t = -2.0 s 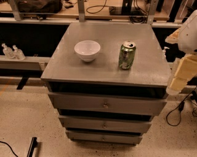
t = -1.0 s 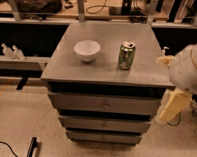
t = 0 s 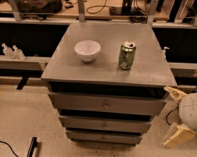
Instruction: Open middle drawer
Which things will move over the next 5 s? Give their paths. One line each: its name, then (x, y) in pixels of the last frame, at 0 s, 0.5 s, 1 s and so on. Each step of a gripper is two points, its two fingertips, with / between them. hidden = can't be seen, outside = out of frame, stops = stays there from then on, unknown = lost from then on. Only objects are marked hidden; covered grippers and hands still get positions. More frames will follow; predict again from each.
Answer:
robot gripper: (165, 88)/(163, 146) (162, 99)/(159, 151) (159, 104)/(158, 155) (150, 106)/(151, 156) (132, 115)/(140, 156) (126, 120)/(134, 156) (125, 121)/(132, 156) (130, 121)/(135, 156) (131, 121)/(134, 156) (132, 119)/(134, 154) (134, 116)/(135, 150)

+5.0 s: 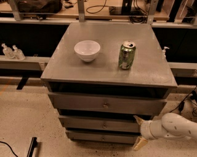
gray wooden drawer: (105, 123) (105, 123) (105, 123) (105, 124) (105, 125) (104, 127) (104, 128) (104, 128) (104, 128) (104, 128) (104, 131)
robot gripper: (134, 116)/(135, 150) (135, 115)/(134, 147) (132, 116)/(131, 142) (131, 119)/(130, 139) (131, 121)/(129, 141) (131, 125)/(130, 145) (131, 123)/(131, 149) (132, 119)/(134, 152) (131, 122)/(131, 148) (129, 127)/(129, 145) (128, 135)/(129, 145)

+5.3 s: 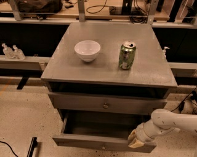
robot gripper: (128, 140)/(129, 146) (129, 136)/(134, 154) (130, 127)/(143, 156) (130, 128)/(139, 156) (129, 130)/(134, 148) (130, 134)/(130, 138) (128, 135)/(129, 137) (126, 134)/(126, 136) (125, 134)/(125, 136) (124, 136)/(124, 138) (123, 137)/(124, 139)

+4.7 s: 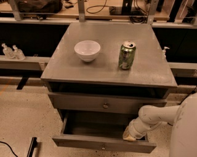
robot gripper: (123, 137)/(124, 139) (124, 137)/(125, 139) (127, 138)/(127, 140) (128, 138)/(129, 140) (127, 135)/(128, 137) (125, 133)/(126, 135) (123, 132)/(123, 134) (117, 134)/(118, 136) (119, 133)/(119, 135) (122, 131)/(123, 133) (122, 131)/(123, 133)

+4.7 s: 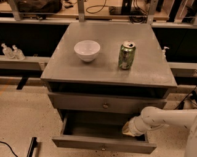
gray wooden drawer: (104, 134) (104, 134) (104, 134) (104, 134) (104, 135) (104, 136) stops
robot gripper: (122, 131)/(123, 133) (122, 131)/(123, 133) (122, 133)/(123, 135) (122, 136)/(123, 138) (123, 139)/(124, 141) (124, 142)/(125, 144) (124, 143)/(125, 145) (122, 143)/(123, 145) (120, 141)/(121, 143) (117, 142)/(118, 144) (115, 144)/(116, 146)

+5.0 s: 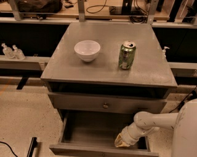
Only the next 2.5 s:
robot gripper: (115, 144)/(116, 146) (115, 147)/(117, 149) (116, 150)/(117, 152) (116, 152)/(118, 154) (116, 153)/(117, 155) (126, 149)/(127, 152)

